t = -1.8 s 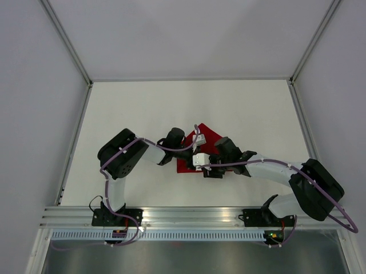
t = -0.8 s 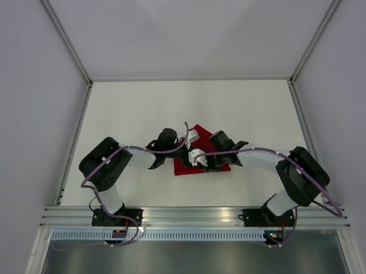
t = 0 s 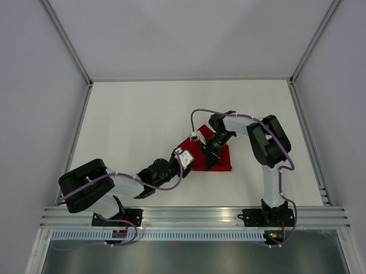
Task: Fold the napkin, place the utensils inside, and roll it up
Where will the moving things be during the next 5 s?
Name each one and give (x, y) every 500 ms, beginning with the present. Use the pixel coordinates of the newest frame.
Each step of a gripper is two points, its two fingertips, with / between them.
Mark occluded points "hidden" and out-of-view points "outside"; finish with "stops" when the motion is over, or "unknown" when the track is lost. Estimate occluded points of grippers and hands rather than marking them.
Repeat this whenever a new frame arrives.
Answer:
red napkin: (205, 153) (210, 158) (213, 159) (216, 158) (210, 156) (210, 157) (211, 158) (212, 158) (212, 158) (211, 157) (207, 156)
robot's left gripper: (188, 153)/(196, 162) (201, 157)/(206, 172) (206, 165)/(208, 179) (210, 172)/(210, 172) (209, 171)/(209, 171) (210, 172)/(211, 172) (213, 172)/(213, 172) (213, 172)/(213, 172) (213, 172)/(213, 172) (211, 170)/(212, 172) (202, 163)/(205, 165)
robot's right gripper: (207, 169)/(206, 168) (210, 174)/(211, 173) (212, 174)/(213, 174) (215, 172)/(215, 172) (217, 153)/(219, 147) (225, 153)/(228, 143) (221, 170)/(222, 159) (217, 176)/(217, 164) (216, 173)/(216, 166) (215, 171)/(215, 168) (211, 171)/(210, 168)

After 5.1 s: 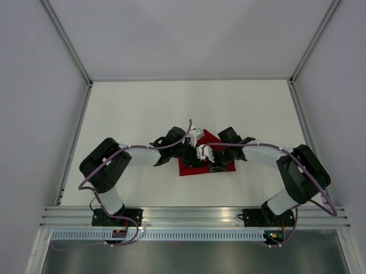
red napkin: (206, 156) (209, 156) (212, 158) (214, 159) (215, 160) (213, 161) (211, 161) stops
robot's left gripper: (201, 162)/(204, 165) (190, 154)/(195, 158) (198, 158)/(206, 171) (206, 162)/(210, 177) (213, 169)/(214, 175) (214, 172)/(215, 176) (212, 172)/(212, 174) (212, 173)/(212, 174) (212, 174)/(212, 175) (211, 171)/(212, 174) (200, 159)/(204, 164)
robot's right gripper: (210, 171)/(210, 168) (211, 169)/(211, 167) (213, 171)/(213, 169) (215, 174)/(215, 173) (216, 174)/(216, 173) (217, 174)/(217, 173) (220, 161)/(220, 154) (219, 176)/(219, 163) (215, 178)/(214, 166) (214, 174)/(214, 171) (213, 173)/(212, 170)

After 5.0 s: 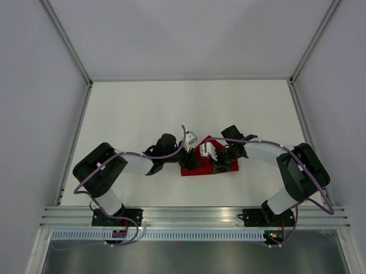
robot's left gripper: (198, 159)/(202, 164) (192, 158)/(198, 167) (205, 163)/(209, 176) (212, 171)/(212, 172) (213, 171)/(213, 171) (212, 171)/(212, 171) (214, 170)/(214, 170) (214, 170)/(214, 170) (211, 169)/(213, 171) (197, 158)/(202, 161) (193, 155)/(201, 164)
robot's right gripper: (213, 172)/(213, 169) (214, 171)/(213, 168) (215, 173)/(215, 171) (216, 174)/(216, 172) (217, 169)/(217, 163) (220, 153)/(222, 143) (223, 171)/(225, 158) (217, 174)/(218, 161) (216, 171)/(217, 167) (215, 167)/(216, 164) (215, 165)/(214, 162)

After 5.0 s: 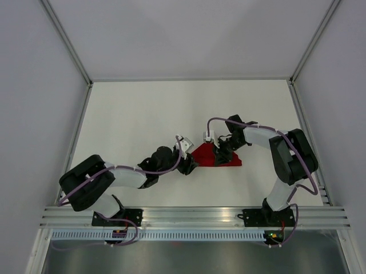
red napkin: (213, 156) (214, 158) (215, 160) (216, 160) (215, 162) (216, 163) (214, 164) (212, 165) (211, 166) (211, 164) (213, 167)
robot's left gripper: (192, 155)/(199, 163) (207, 154)/(213, 169) (210, 164)/(211, 168) (213, 168)/(213, 168) (213, 168)/(213, 168) (215, 167)/(215, 167) (212, 170)/(212, 170) (211, 171)/(211, 172) (204, 168)/(207, 169) (192, 154)/(197, 157) (199, 157)/(205, 168)
robot's right gripper: (215, 165)/(214, 162) (214, 166)/(214, 164) (215, 169)/(214, 167) (217, 171)/(217, 165) (224, 159)/(226, 149) (225, 169)/(226, 157) (218, 173)/(218, 160) (215, 171)/(215, 166) (214, 171)/(214, 167) (214, 169)/(214, 166) (215, 172)/(214, 170)

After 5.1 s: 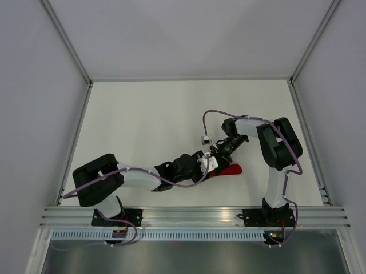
robot's left gripper: (204, 159)/(209, 172) (211, 167)/(213, 176) (214, 174)/(214, 175) (213, 173)/(214, 174) (211, 171)/(212, 171) (213, 170)/(213, 170) (212, 171)/(212, 171) (207, 167)/(210, 170) (188, 152)/(195, 157) (199, 157)/(205, 166) (206, 162)/(210, 176)
robot's right gripper: (215, 173)/(215, 171) (217, 174)/(216, 173) (218, 176)/(217, 171) (219, 162)/(223, 148) (224, 162)/(229, 145) (220, 180)/(221, 161) (214, 174)/(214, 162) (213, 170)/(213, 167) stops

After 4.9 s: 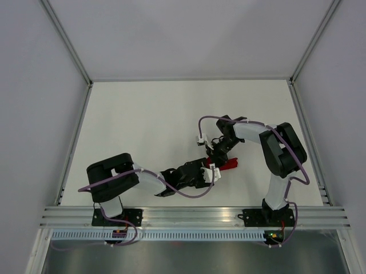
robot's left gripper: (205, 163)/(210, 176) (212, 169)/(213, 172) (214, 171)/(214, 171) (213, 169)/(213, 170) (214, 169)/(214, 170) (213, 174)/(213, 174) (212, 173)/(213, 174) (201, 160)/(206, 166) (198, 157)/(205, 166) (211, 162)/(215, 174) (215, 168)/(216, 171)
robot's right gripper: (211, 170)/(211, 168) (214, 172)/(213, 170) (217, 173)/(216, 163) (228, 154)/(231, 141) (229, 171)/(232, 154) (219, 176)/(219, 161) (218, 174)/(218, 169) stops

